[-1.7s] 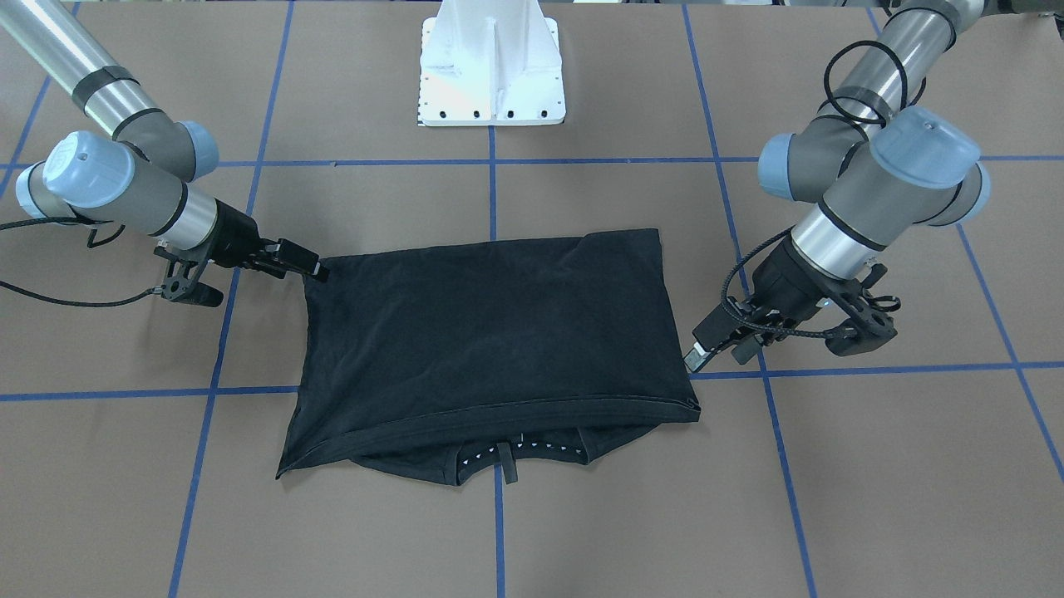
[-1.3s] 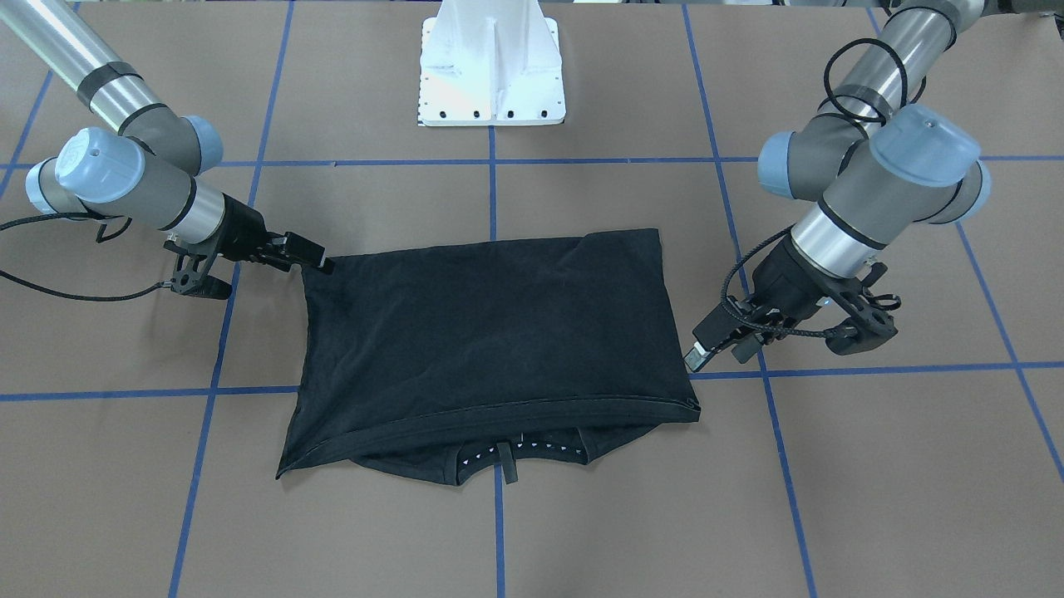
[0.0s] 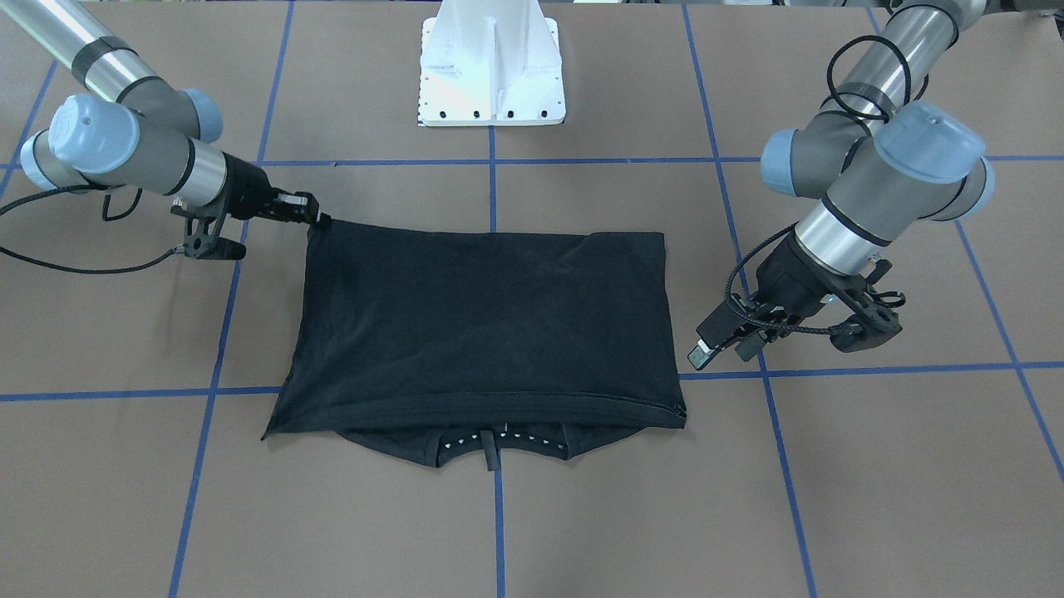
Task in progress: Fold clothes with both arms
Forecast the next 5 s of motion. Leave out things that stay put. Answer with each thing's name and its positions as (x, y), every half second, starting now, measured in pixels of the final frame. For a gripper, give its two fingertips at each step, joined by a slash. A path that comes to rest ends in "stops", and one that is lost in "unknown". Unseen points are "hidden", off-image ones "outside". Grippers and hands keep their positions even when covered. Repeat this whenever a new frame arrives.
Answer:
black folded t-shirt: (484, 337) (482, 302) (480, 267) (479, 236) (479, 236) (479, 236) (479, 236) (479, 236) (481, 239) (490, 254) (500, 269)
robot's left gripper: (738, 357)/(694, 364) (736, 343)/(691, 351) (735, 338)/(690, 345) (709, 300)/(664, 304) (671, 258)/(629, 264) (684, 255)/(644, 262) (678, 253)/(639, 261) (671, 251)/(633, 258) (660, 256)/(633, 261) (642, 258)/(640, 259) (667, 284)/(666, 285)
robot's right gripper: (329, 224)/(327, 225) (389, 95)/(387, 95) (436, 33)/(415, 41) (423, 93)/(382, 104) (388, 150)/(350, 158) (389, 154)/(351, 163) (389, 153)/(350, 162) (386, 153)/(348, 162) (385, 154)/(347, 162) stops

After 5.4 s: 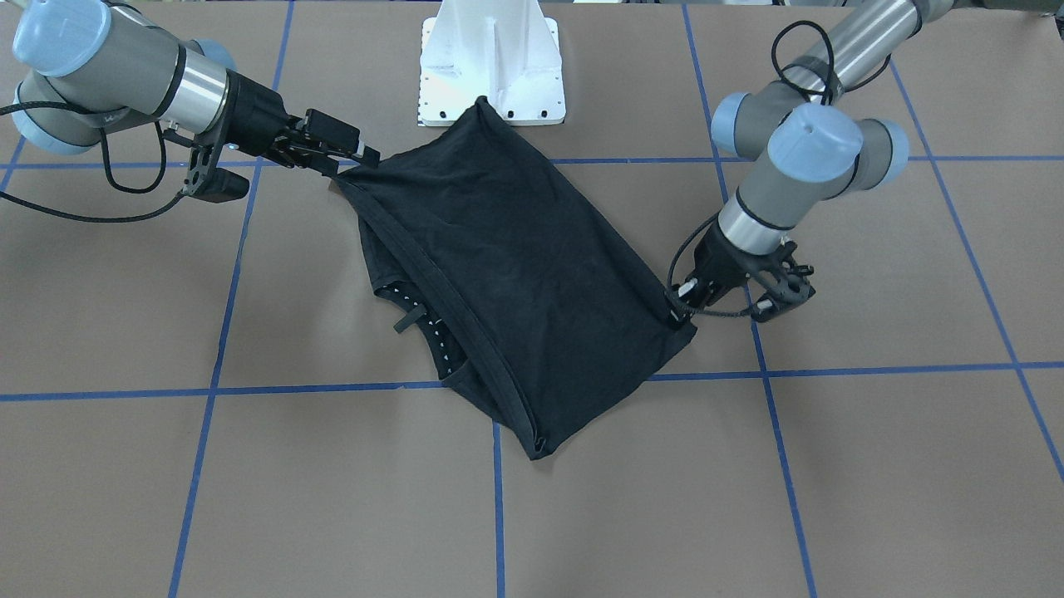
black folded t-shirt: (507, 279) (510, 322) (517, 344) (523, 357) stops
robot's left gripper: (674, 327)/(672, 327) (648, 408)/(646, 409) (639, 472)/(637, 473) (659, 482)/(637, 492) (712, 444)/(668, 462) (745, 374)/(697, 383) (759, 348)/(711, 355) (762, 342)/(714, 348) (762, 341)/(713, 347) stops
robot's right gripper: (377, 163)/(339, 171) (364, 171)/(327, 180) (358, 179)/(322, 187) (355, 183)/(316, 199) (356, 199)/(311, 224) (384, 224)/(333, 247) (429, 219)/(374, 237) (442, 207)/(389, 222) (438, 202)/(386, 216) stops

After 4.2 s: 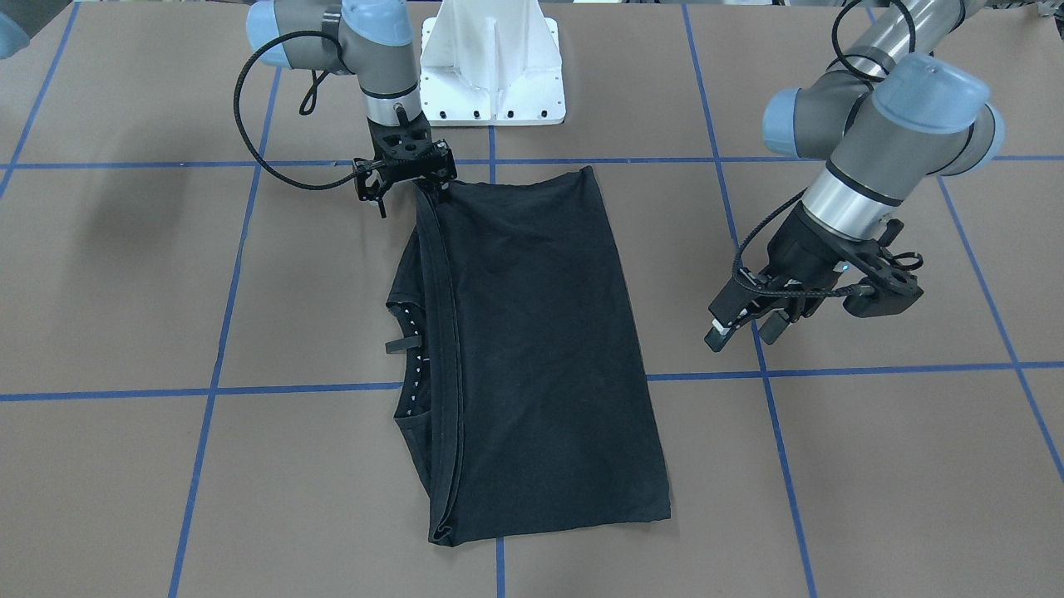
robot's left gripper: (761, 341)/(713, 347) (757, 336)/(708, 342) (755, 336)/(706, 340) (754, 335)/(705, 340) (753, 334)/(704, 339) (749, 330)/(700, 334) stops
robot's right gripper: (437, 201)/(386, 215) (437, 201)/(386, 214) (433, 203)/(382, 217) (432, 205)/(381, 219) (429, 208)/(378, 222) (412, 219)/(359, 233) (390, 227)/(337, 241) (417, 214)/(363, 230) (441, 198)/(389, 215) (438, 204)/(387, 219) (436, 206)/(385, 221)

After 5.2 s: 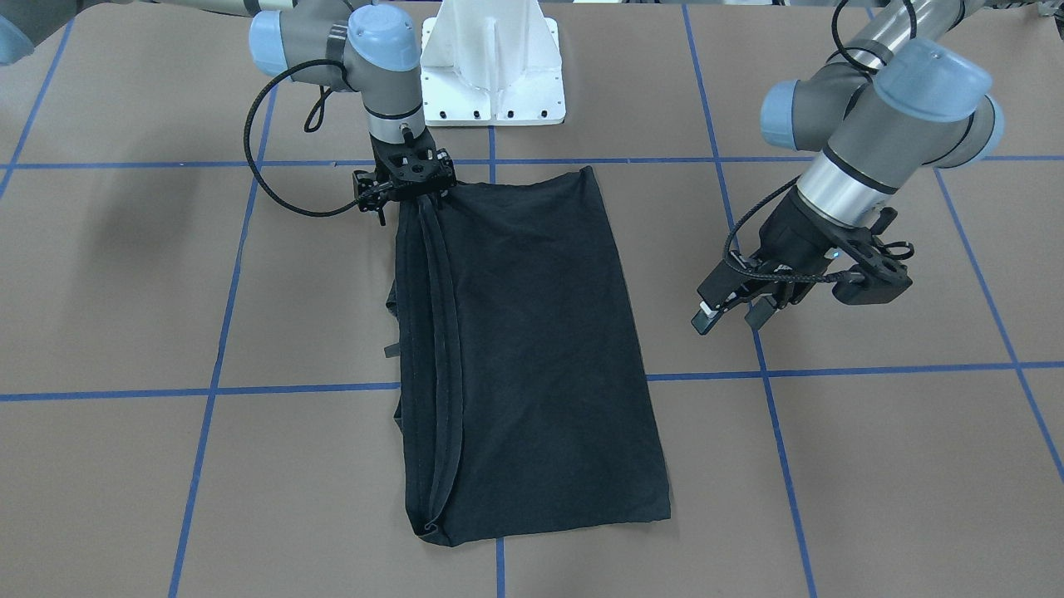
robot's right gripper: (435, 207)/(385, 222) (434, 208)/(383, 223) (432, 211)/(381, 225) (424, 219)/(372, 233) (417, 226)/(364, 241) (419, 229)/(366, 243) (429, 234)/(377, 248) (426, 239)/(373, 253) (404, 248)/(351, 263) (389, 254)/(334, 268) (424, 261)/(367, 278)

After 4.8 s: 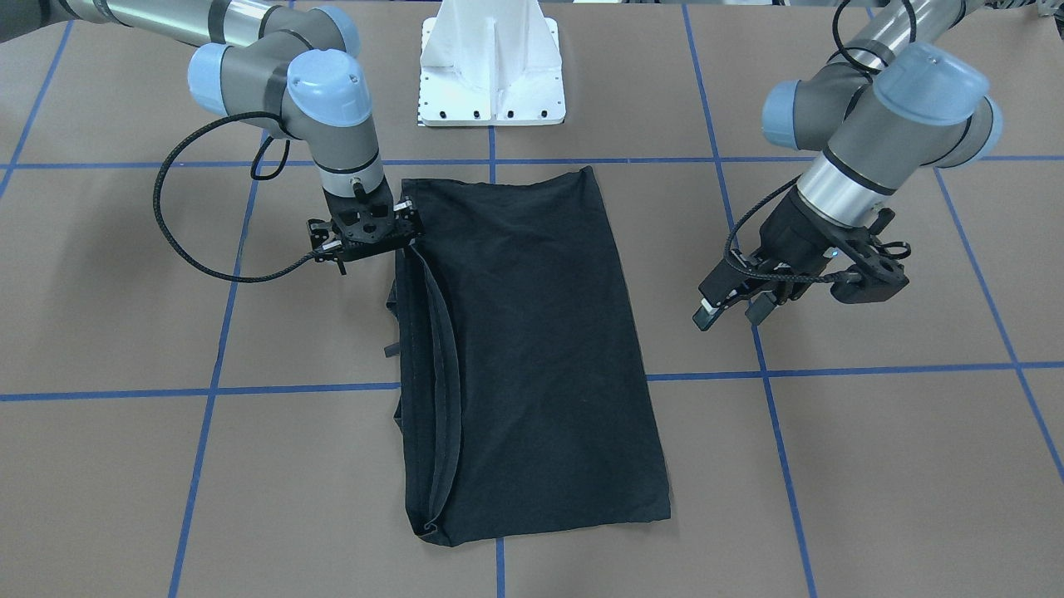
robot's left gripper: (748, 322)/(700, 325) (748, 322)/(700, 326) (748, 321)/(700, 325) (747, 321)/(699, 325) (745, 319)/(697, 323) (744, 318)/(696, 322) (741, 317)/(693, 321) (736, 313)/(689, 315) (735, 309)/(687, 311) (729, 295)/(680, 291) (726, 283)/(676, 275)
robot's right gripper: (403, 254)/(346, 270) (448, 279)/(390, 296) (455, 302)/(398, 318) (453, 306)/(396, 321) (447, 308)/(392, 323) (435, 314)/(379, 329) (381, 338)/(321, 354) (372, 350)/(307, 369) (412, 376)/(346, 397) (420, 396)/(357, 416) (431, 387)/(370, 408)

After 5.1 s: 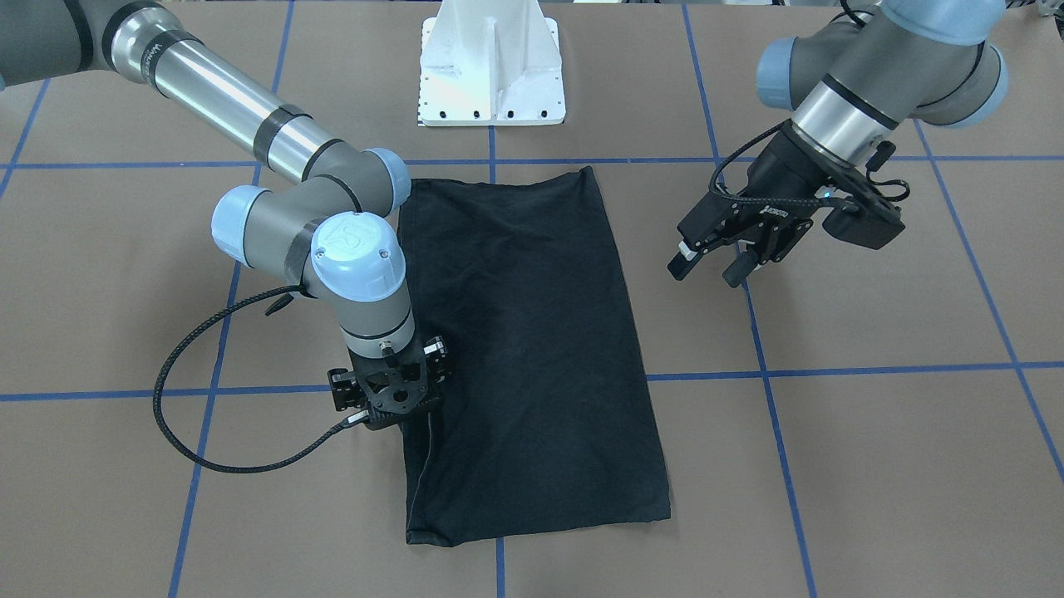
robot's left gripper: (725, 281)/(675, 273) (720, 258)/(669, 243) (718, 252)/(667, 235) (717, 251)/(665, 234) (716, 249)/(664, 232) (697, 213)/(649, 195) (619, 176)/(577, 168) (590, 157)/(556, 155) (600, 174)/(566, 178) (597, 175)/(563, 180) (591, 167)/(557, 172)
robot's right gripper: (433, 386)/(372, 407) (436, 375)/(377, 396) (434, 373)/(376, 394) (415, 389)/(355, 408) (409, 396)/(347, 416) (403, 345)/(338, 364) (377, 262)/(314, 276) (382, 207)/(321, 217) (383, 196)/(327, 206) stops

